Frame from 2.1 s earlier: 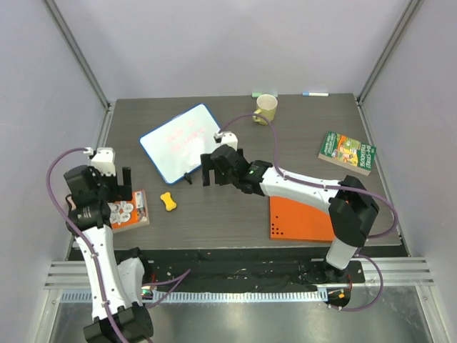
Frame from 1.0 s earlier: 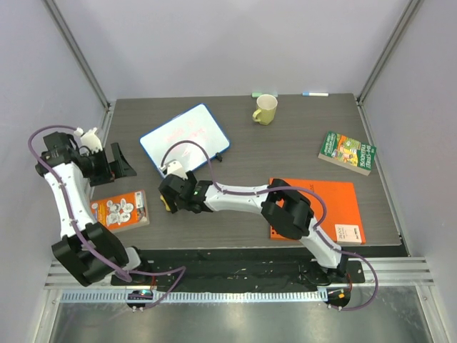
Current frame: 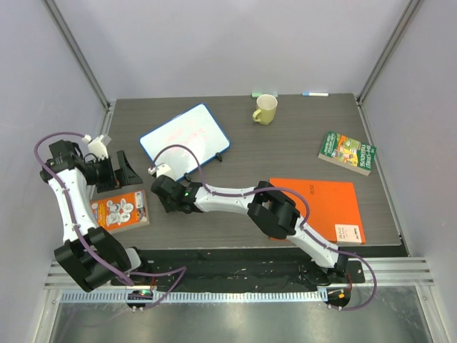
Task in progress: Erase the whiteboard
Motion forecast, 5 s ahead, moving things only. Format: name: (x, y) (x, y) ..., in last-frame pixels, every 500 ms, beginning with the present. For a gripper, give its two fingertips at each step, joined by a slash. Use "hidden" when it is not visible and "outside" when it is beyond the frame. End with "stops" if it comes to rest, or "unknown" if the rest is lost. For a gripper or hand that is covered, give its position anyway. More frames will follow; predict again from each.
yellow bone-shaped eraser: hidden hidden hidden hidden hidden hidden hidden (198, 140) (197, 134) (195, 133) (193, 131)
robot's left gripper: (122, 185)/(141, 180) (123, 184)/(141, 177) (124, 183)/(141, 175) (125, 185)/(142, 177) (127, 175)/(141, 166) (128, 152)/(136, 143) (141, 144)/(149, 137) (149, 142)/(154, 138) (158, 141)/(158, 141) (158, 147)/(158, 147) (157, 146)/(157, 146)
robot's right gripper: (167, 203)/(172, 200) (186, 209)/(190, 206) (198, 215)/(208, 210) (197, 208)/(203, 205) (206, 205)/(212, 202) (197, 175)/(203, 173) (199, 152)/(205, 151) (198, 140)/(205, 139) (197, 135)/(203, 134) (188, 138)/(193, 136) (174, 146)/(180, 144)

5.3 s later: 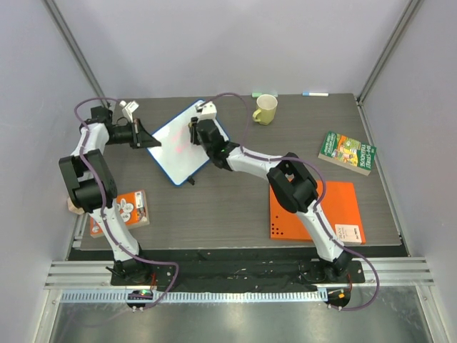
yellow bone-shaped eraser: (192, 131) (185, 140) (172, 144) (171, 145) (174, 152) (163, 144) (171, 145) (178, 151) (177, 151) (187, 124) (192, 135)
robot's right gripper: (193, 129)/(199, 128) (188, 138)/(194, 137) (172, 148)/(177, 146) (163, 140)/(169, 138) (180, 159)/(185, 158) (160, 145)/(166, 143) (167, 142)/(173, 142) (177, 151)/(183, 150) (176, 150)/(181, 149) (185, 122)/(190, 121) (190, 135)/(195, 135)

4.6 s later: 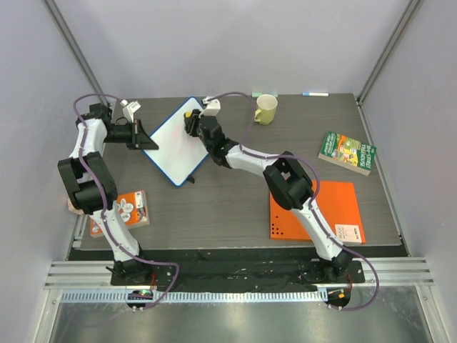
yellow bone-shaped eraser: (189, 120) (192, 137) (184, 151) (186, 155) (196, 139) (198, 139) (193, 144) (181, 151) (196, 124) (199, 136) (196, 145)
robot's right gripper: (188, 119)/(193, 119) (189, 138)/(195, 138) (180, 151)/(186, 151) (185, 152)/(191, 153) (196, 136)/(201, 137) (193, 127)/(198, 128) (188, 145)/(194, 145) (176, 152)/(181, 152) (195, 121)/(200, 123) (196, 135)/(201, 137) (196, 149)/(201, 151)

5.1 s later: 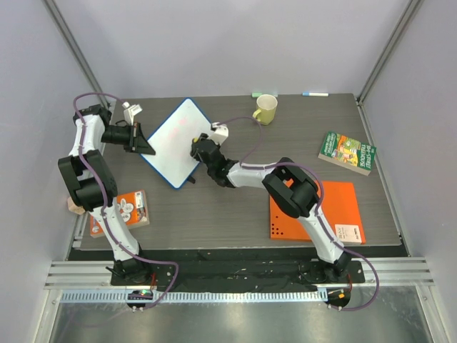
yellow bone-shaped eraser: (196, 146) (184, 121) (180, 114) (182, 121) (171, 132) (164, 137) (165, 131) (183, 113) (186, 115) (174, 143) (167, 167)
robot's right gripper: (193, 146)/(199, 147) (174, 115)/(179, 116) (181, 117)/(186, 119) (181, 121)/(187, 122) (167, 135)/(173, 136) (158, 141)/(163, 141) (162, 132)/(168, 133) (180, 116)/(185, 119) (188, 112)/(192, 114) (171, 146)/(177, 146) (161, 170)/(167, 171)

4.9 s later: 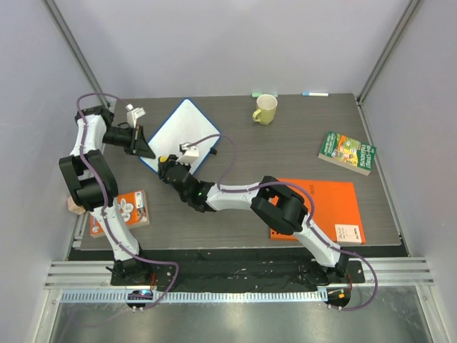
blue-framed whiteboard: (180, 143) (187, 142) (188, 144) (185, 144) (184, 144) (183, 145) (186, 147) (189, 150) (188, 151) (186, 154) (186, 155)
yellow bone-shaped eraser: (164, 165) (181, 176) (204, 150) (206, 131) (204, 132) (202, 141) (212, 163) (224, 179) hidden hidden (233, 199)
robot's left gripper: (156, 156)/(157, 156) (164, 151)/(164, 151) (163, 152)/(164, 152) (161, 152)/(161, 152) (160, 152)/(160, 152) (159, 151)/(159, 151) (161, 152)/(161, 152) (165, 155)/(165, 155) (164, 158)/(164, 158) (160, 160)/(160, 160) (154, 163)/(161, 163)
robot's right gripper: (161, 166)/(167, 167) (175, 182)/(180, 182) (204, 152)/(210, 153) (199, 127)/(204, 128) (202, 134)/(206, 136) (201, 141)/(206, 144) (197, 171)/(203, 173) (233, 180)/(239, 181) (236, 196)/(242, 197) (231, 196)/(237, 196) (225, 195)/(240, 196)

